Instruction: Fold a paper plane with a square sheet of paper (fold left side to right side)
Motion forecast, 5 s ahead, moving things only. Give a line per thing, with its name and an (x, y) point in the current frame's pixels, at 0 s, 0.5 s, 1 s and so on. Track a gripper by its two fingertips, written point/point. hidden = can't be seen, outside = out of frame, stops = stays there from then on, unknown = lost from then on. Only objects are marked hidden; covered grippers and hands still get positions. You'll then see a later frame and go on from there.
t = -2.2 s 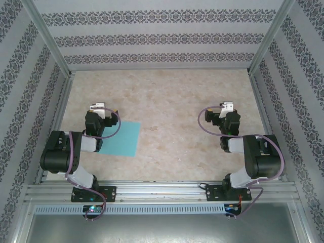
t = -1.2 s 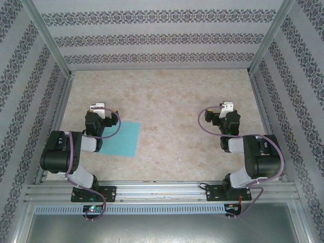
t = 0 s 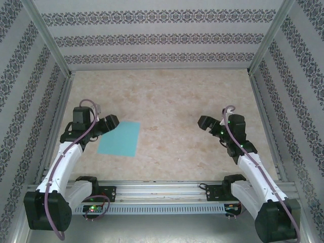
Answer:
light blue square paper: (119, 138) (119, 138) (121, 138) (132, 139) (143, 141) (147, 140) (147, 140) (148, 140) (148, 139) (147, 139) (153, 134)
robot's left gripper: (107, 125)/(117, 120) (120, 145)/(124, 141) (123, 142)/(125, 141) (137, 147)/(137, 146) (149, 146)/(150, 145) (149, 133)/(151, 131) (136, 145)/(137, 144) (137, 148)/(138, 148) (138, 147)/(139, 147) (138, 147)/(140, 146) (127, 132)/(136, 127)
robot's right gripper: (200, 119)/(213, 124) (186, 126)/(200, 130) (186, 126)/(201, 129) (190, 124)/(206, 128) (191, 125)/(208, 129) (177, 122)/(194, 123) (153, 127)/(170, 124) (152, 133)/(167, 129) (148, 136)/(162, 132) (150, 137)/(156, 135) (154, 135)/(157, 135)

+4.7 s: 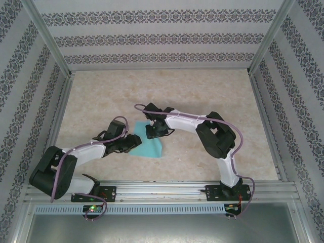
light blue square paper: (147, 139) (156, 131) (172, 115) (166, 114) (163, 114) (163, 128) (159, 140) (158, 140) (160, 139) stops
robot's left gripper: (136, 146)/(141, 143) (128, 122)/(137, 118) (142, 105)/(145, 107) (152, 109)/(151, 113) (154, 112)/(154, 112) (153, 127)/(153, 127) (149, 138)/(149, 138) (147, 139)/(149, 138) (149, 134)/(154, 132) (155, 137)/(160, 134) (157, 136)/(160, 135)
robot's right gripper: (150, 136)/(155, 136) (157, 128)/(159, 128) (170, 113)/(171, 112) (166, 113)/(167, 112) (169, 110)/(171, 108) (179, 116)/(188, 117) (177, 129)/(178, 129) (174, 138)/(175, 138) (172, 137)/(173, 137) stops

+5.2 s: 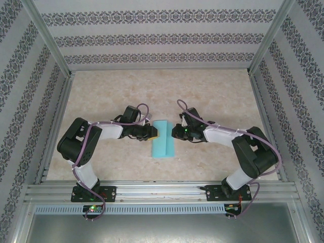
robot's left gripper: (157, 137)/(159, 136) (158, 136)/(159, 136) (157, 136)/(160, 135) (150, 131)/(157, 129) (154, 137)/(161, 136) (155, 139)/(161, 138) stops
robot's right gripper: (173, 134)/(174, 135) (165, 134)/(170, 136) (163, 136)/(164, 136) (168, 137)/(169, 137) (170, 138)/(170, 138) (169, 138)/(170, 138) (174, 131)/(180, 133) (183, 134)/(189, 136) (183, 134)/(189, 136) (182, 135)/(188, 137) (179, 135)/(185, 137)

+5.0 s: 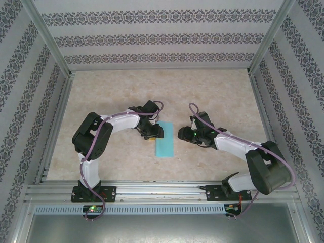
robot's left gripper: (155, 140)/(161, 139) (155, 140)/(161, 139) (155, 140)/(161, 139) (155, 139)/(163, 138) (158, 133)/(162, 133) (161, 140)/(163, 140) (158, 141)/(158, 141) (153, 138)/(153, 138) (161, 141)/(161, 141) stops
robot's right gripper: (179, 135)/(185, 137) (171, 137)/(174, 138) (167, 140)/(168, 140) (167, 140)/(168, 140) (167, 140)/(167, 140) (167, 140)/(168, 140) (168, 140)/(168, 140) (168, 140)/(168, 140) (168, 140)/(168, 140) (167, 140)/(168, 140) (162, 135)/(163, 135)

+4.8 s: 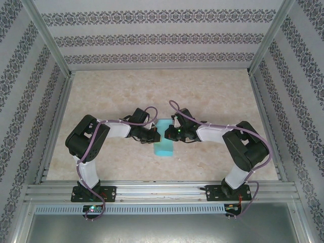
robot's left gripper: (161, 141)/(161, 141) (161, 141)/(161, 141) (160, 142)/(160, 142) (157, 149)/(157, 149) (160, 145)/(160, 145) (160, 149)/(160, 149) (156, 156)/(157, 156) (154, 153)/(154, 153) (157, 141)/(157, 141) stops
robot's right gripper: (165, 136)/(165, 136) (161, 134)/(161, 134) (162, 134)/(162, 134) (162, 135)/(162, 135) (162, 135)/(162, 135) (162, 135)/(162, 135) (162, 135)/(162, 135) (162, 135)/(162, 136) (162, 135)/(162, 136) (162, 136)/(163, 136) (163, 144)/(164, 144)

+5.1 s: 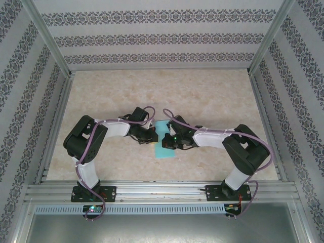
robot's left gripper: (158, 142)/(158, 142) (161, 136)/(161, 136) (161, 136)/(161, 136) (159, 132)/(159, 132) (156, 125)/(156, 125) (153, 117)/(153, 117) (147, 120)/(147, 120) (156, 134)/(156, 134) stops
robot's right gripper: (163, 145)/(163, 145) (164, 147)/(164, 147) (165, 146)/(165, 146) (165, 144)/(165, 145) (164, 144)/(165, 145) (162, 146)/(163, 146) (162, 147)/(162, 147) (162, 147)/(162, 147) (163, 142)/(167, 143) (171, 151)/(177, 153) (169, 152)/(173, 154)

